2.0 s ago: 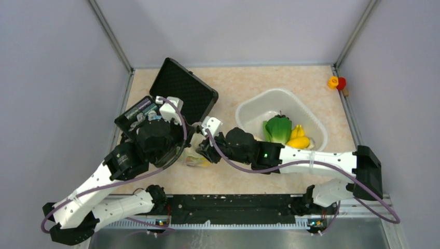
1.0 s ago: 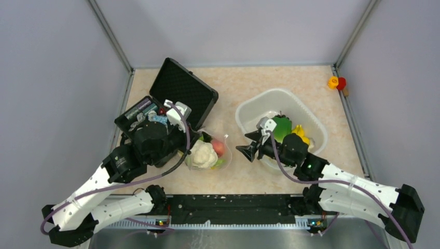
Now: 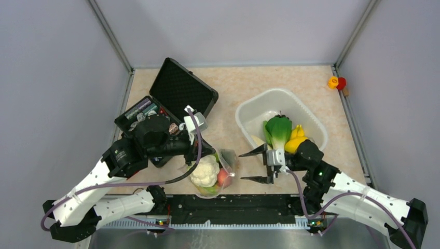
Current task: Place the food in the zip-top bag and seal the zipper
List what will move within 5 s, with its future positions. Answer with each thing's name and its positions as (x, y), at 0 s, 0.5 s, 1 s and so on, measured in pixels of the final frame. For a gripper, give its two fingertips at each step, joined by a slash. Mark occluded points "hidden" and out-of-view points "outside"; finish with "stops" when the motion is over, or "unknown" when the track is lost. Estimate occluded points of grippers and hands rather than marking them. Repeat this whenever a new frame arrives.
clear zip-top bag with toy food: (212, 172) (216, 173) (213, 169) (212, 167) (214, 160) (217, 153) (217, 148) (218, 150) (217, 147) (213, 159) (212, 160)
robot's left gripper: (215, 151)/(215, 151) (215, 151)/(215, 151) (212, 148)/(212, 148) (210, 146)/(210, 146) (206, 139)/(209, 144) (196, 131)/(212, 147) (180, 136)/(196, 153) (200, 146)/(206, 157) (196, 144)/(196, 144) (186, 140)/(186, 140) (190, 142)/(190, 142)
robot's right gripper: (240, 176)/(239, 157) (233, 170)/(232, 157) (230, 164)/(230, 157) (229, 162)/(229, 159) (230, 158)/(230, 157) (237, 136)/(237, 136) (239, 128)/(239, 127) (239, 128)/(239, 127) (242, 127)/(243, 127) (245, 142)/(245, 142) (238, 148)/(241, 142)

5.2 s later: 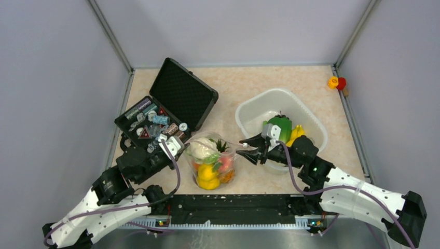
robot's left gripper: (190, 143)/(190, 143) (188, 142)/(188, 142) (187, 141)/(187, 141) (187, 140)/(187, 140) (179, 129)/(194, 145) (230, 125)/(236, 147) (245, 142)/(246, 148) (244, 141)/(244, 145) (243, 144)/(244, 145) (239, 144)/(239, 144) (239, 148)/(239, 148)

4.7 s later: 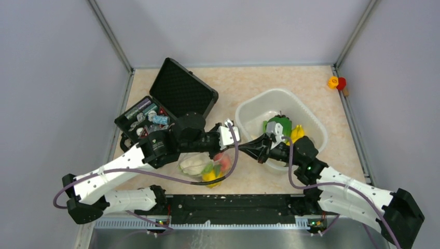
clear zip-top bag with toy food: (206, 162) (207, 166) (208, 168) (207, 168) (207, 168) (206, 171) (206, 173) (205, 173) (204, 172) (204, 174) (205, 176)
robot's left gripper: (236, 145)/(236, 145) (239, 148)/(239, 148) (238, 150)/(238, 150) (238, 150)/(238, 150) (238, 150)/(238, 150) (228, 153)/(228, 153) (232, 154)/(232, 154) (233, 155)/(233, 155) (230, 153)/(230, 153) (226, 156)/(226, 156) (226, 156)/(226, 156)
robot's right gripper: (237, 146)/(237, 146) (232, 154)/(232, 146) (230, 154)/(230, 149) (231, 155)/(231, 149) (231, 152)/(231, 151) (231, 150)/(231, 150) (228, 160)/(227, 149) (225, 159)/(224, 154) (224, 154)/(224, 153) (224, 158)/(224, 152) (226, 160)/(226, 151)

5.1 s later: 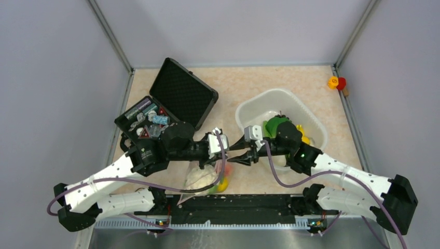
robot's right gripper: (226, 160)/(226, 150) (225, 156)/(225, 155) (224, 154)/(224, 154) (222, 151)/(222, 150) (222, 156)/(222, 151) (222, 157)/(222, 156) (222, 152)/(222, 151) (222, 159)/(222, 151) (222, 157)/(222, 156) (223, 152)/(223, 152) (221, 165)/(220, 155)

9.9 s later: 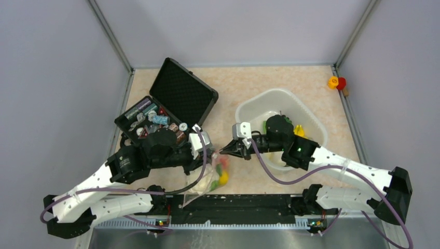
robot's left gripper: (210, 159)/(211, 161) (205, 137)/(218, 157) (210, 135)/(224, 147) (216, 142)/(222, 147) (220, 148)/(222, 149) (220, 149)/(221, 150) (215, 154)/(216, 155) (216, 156)/(217, 157) (222, 158)/(223, 159) (222, 159)/(222, 159) (218, 158)/(218, 159)
robot's right gripper: (219, 151)/(219, 151) (220, 149)/(220, 148) (221, 145)/(221, 145) (222, 144)/(222, 144) (222, 143)/(222, 143) (222, 143)/(222, 143) (223, 144)/(223, 144) (224, 161)/(223, 148) (224, 159)/(223, 155) (223, 157)/(223, 156) (223, 152)/(223, 151)

